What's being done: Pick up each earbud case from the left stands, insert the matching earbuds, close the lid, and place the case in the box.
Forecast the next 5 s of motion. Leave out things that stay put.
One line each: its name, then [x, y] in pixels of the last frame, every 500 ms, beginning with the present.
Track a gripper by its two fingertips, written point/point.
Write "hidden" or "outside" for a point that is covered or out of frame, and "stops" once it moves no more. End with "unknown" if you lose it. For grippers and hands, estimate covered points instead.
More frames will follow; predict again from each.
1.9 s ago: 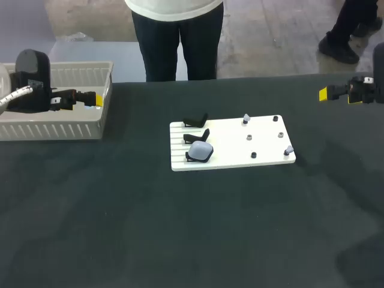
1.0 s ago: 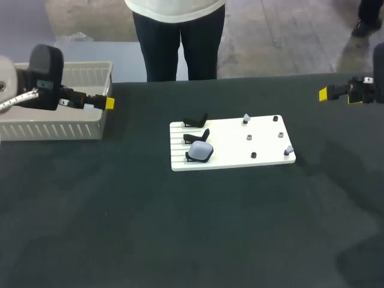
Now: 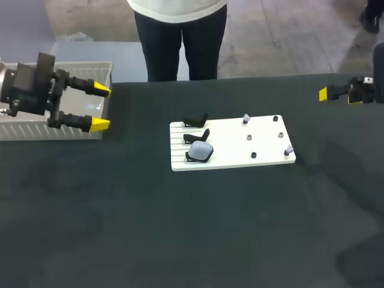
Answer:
robot's left gripper: [109, 94]/[108, 122] [137, 114]/[137, 142] [160, 131]/[165, 159] [165, 129]/[170, 157] [173, 135]/[179, 163] [179, 137]/[186, 164] [182, 138]/[187, 164] [186, 138]/[192, 164] [192, 140]/[199, 166] [197, 142]/[202, 166] [198, 145]/[203, 165]

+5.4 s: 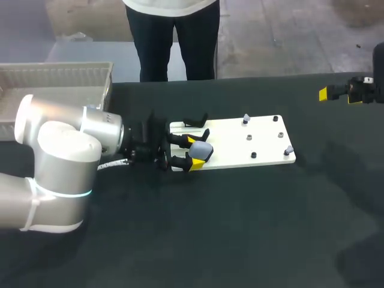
lavender earbud case: [200, 150] [200, 150] [200, 150] [200, 150] [202, 141] [204, 132] [205, 123] [217, 116] [227, 110] [236, 107] [236, 106]
robot's left gripper: [199, 147]/[203, 163] [200, 149]/[203, 161] [201, 150]/[202, 159] [200, 151]/[202, 157] [200, 149]/[201, 156] [198, 137]/[199, 144] [205, 125]/[206, 132] [218, 119]/[220, 126] [228, 110]/[229, 117] [236, 109]/[238, 116] [241, 109]/[242, 116]
robot's right gripper: [322, 97]/[349, 100] [322, 97]/[349, 100] [322, 97]/[349, 100] [322, 97]/[349, 100] [322, 97]/[349, 100] [322, 97]/[349, 100] [322, 98]/[349, 100] [289, 106]/[315, 104] [260, 117]/[285, 112] [249, 115]/[273, 109] [252, 108]/[275, 103]

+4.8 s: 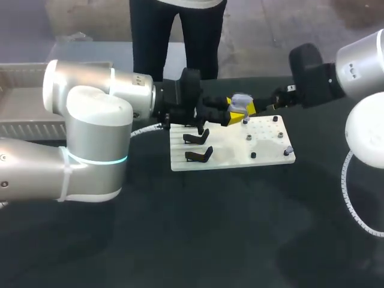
lavender earbud case: [240, 106] [230, 106] [215, 105] stops
robot's left gripper: [240, 108]/[242, 116] [233, 109]/[234, 115] [216, 107]/[217, 113] stops
robot's right gripper: [250, 111]/[274, 106] [261, 110]/[284, 105] [279, 125]/[307, 120] [284, 131]/[315, 124] [282, 146]/[315, 137] [281, 153]/[315, 143] [280, 156]/[313, 145] [279, 160]/[312, 149] [281, 159]/[305, 151] [284, 156]/[300, 151] [286, 155]/[299, 151]

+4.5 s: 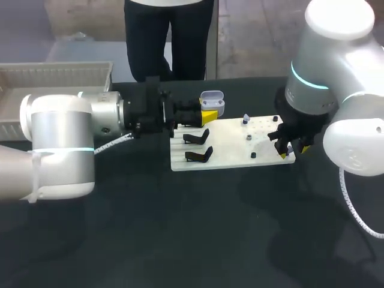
lavender earbud: [289, 149] [289, 149] [289, 149] hidden hidden hidden hidden hidden hidden [253, 130] [240, 112]
robot's right gripper: [284, 156]/[300, 151] [286, 155]/[299, 151] [286, 155]/[298, 151] [289, 154]/[295, 152] [287, 145]/[293, 142] [284, 142]/[290, 139] [282, 139]/[288, 136] [272, 134]/[280, 134] [258, 136]/[266, 137] [256, 133]/[262, 137] [244, 116]/[250, 119]

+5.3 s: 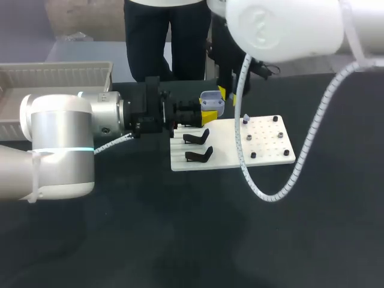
lavender earbud: [230, 98] [217, 98] [211, 98] [213, 99] [214, 101] [214, 100] [214, 101] [215, 102] stops
robot's right gripper: [231, 101]/[237, 104] [215, 95]/[221, 98] [212, 96]/[218, 99] [214, 97]/[220, 100] [215, 99]/[221, 102] [215, 99]/[221, 102] [215, 99]/[221, 101] [215, 100]/[221, 103] [215, 103]/[221, 105] [214, 103]/[220, 106] [207, 93]/[223, 99]

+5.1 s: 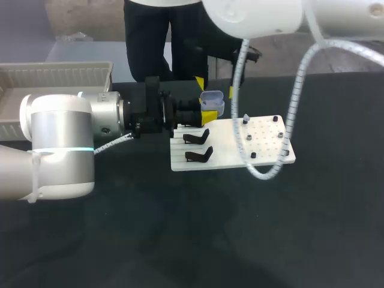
robot's right gripper: [207, 89]/[229, 96] [224, 94]/[268, 103] [233, 96]/[275, 108] [249, 78]/[289, 90] [240, 94]/[275, 104] [231, 107]/[264, 117] [234, 117]/[263, 126] [239, 118]/[255, 123] [239, 120]/[255, 125] [241, 120]/[252, 124] [242, 119]/[251, 122]

